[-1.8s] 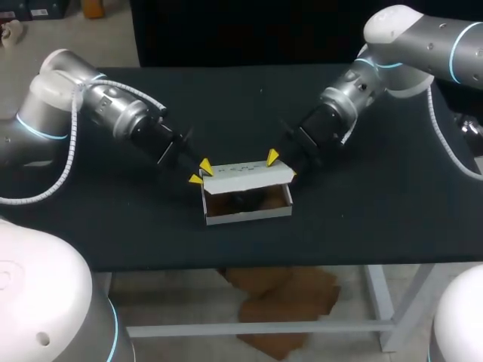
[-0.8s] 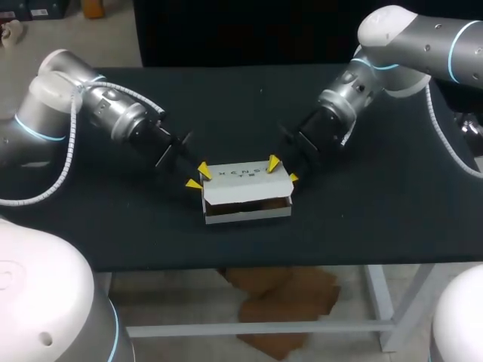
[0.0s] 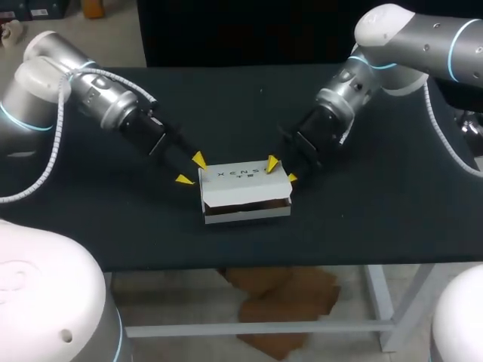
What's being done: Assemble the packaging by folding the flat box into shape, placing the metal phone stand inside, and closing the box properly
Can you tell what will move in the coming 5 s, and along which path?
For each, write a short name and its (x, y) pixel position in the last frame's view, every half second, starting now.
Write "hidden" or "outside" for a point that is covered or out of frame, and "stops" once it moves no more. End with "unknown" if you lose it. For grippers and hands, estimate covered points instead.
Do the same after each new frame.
robot's left gripper: (194, 173) (187, 146) (195, 133) (202, 135) (207, 146) (213, 158) (224, 181) (229, 190) (228, 186) stops

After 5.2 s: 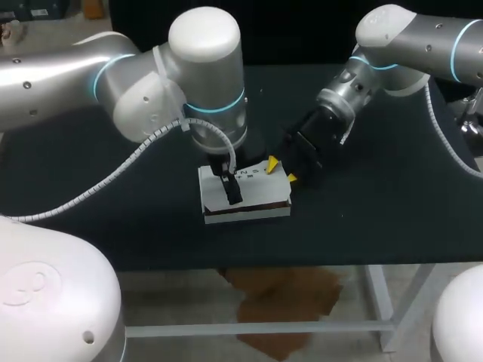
robot's left gripper: (229, 186) (232, 186) (232, 189) (233, 193) (234, 196) (235, 198) stops
robot's right gripper: (279, 177) (279, 177) (279, 177) (281, 176) (284, 177) (293, 173) (298, 170) (291, 178) (287, 189) stops

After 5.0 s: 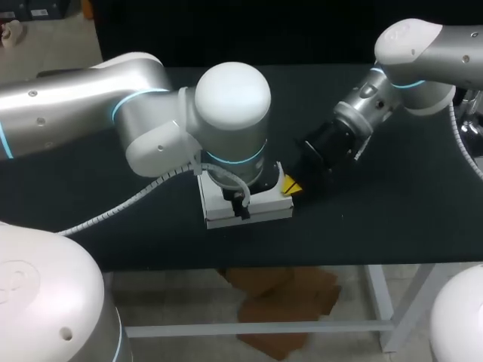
robot's left gripper: (237, 200) (222, 189) (213, 196) (215, 203) (215, 210) (217, 208) (214, 210) (216, 210) (219, 204) (218, 202) (232, 224)
robot's right gripper: (289, 191) (289, 191) (288, 192) (288, 192) (288, 200) (289, 194) (289, 195) (290, 193) (307, 155) (319, 145) (332, 145)

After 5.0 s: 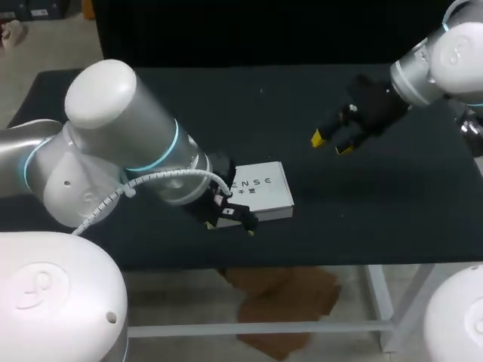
white cardboard box: (246, 195) (246, 195) (246, 195) (246, 195) (246, 194) (243, 187) (241, 174) (241, 162) (243, 152) (245, 142) (245, 132)
robot's left gripper: (232, 224) (249, 238) (256, 239) (256, 240) (253, 228) (249, 213) (241, 197) (241, 185) (246, 173) (244, 163) (251, 153)
robot's right gripper: (332, 145) (351, 145) (351, 146) (359, 151) (358, 146) stops

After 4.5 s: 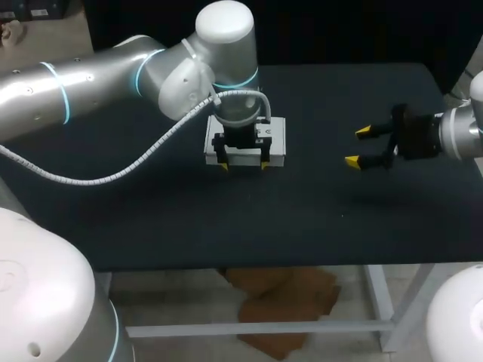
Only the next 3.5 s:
white cardboard box: (245, 142) (245, 132) (245, 121) (244, 111) (242, 101) (240, 95) stops
robot's left gripper: (244, 163) (251, 153) (250, 141) (247, 129) (244, 118) (241, 109) (239, 111) (215, 119)

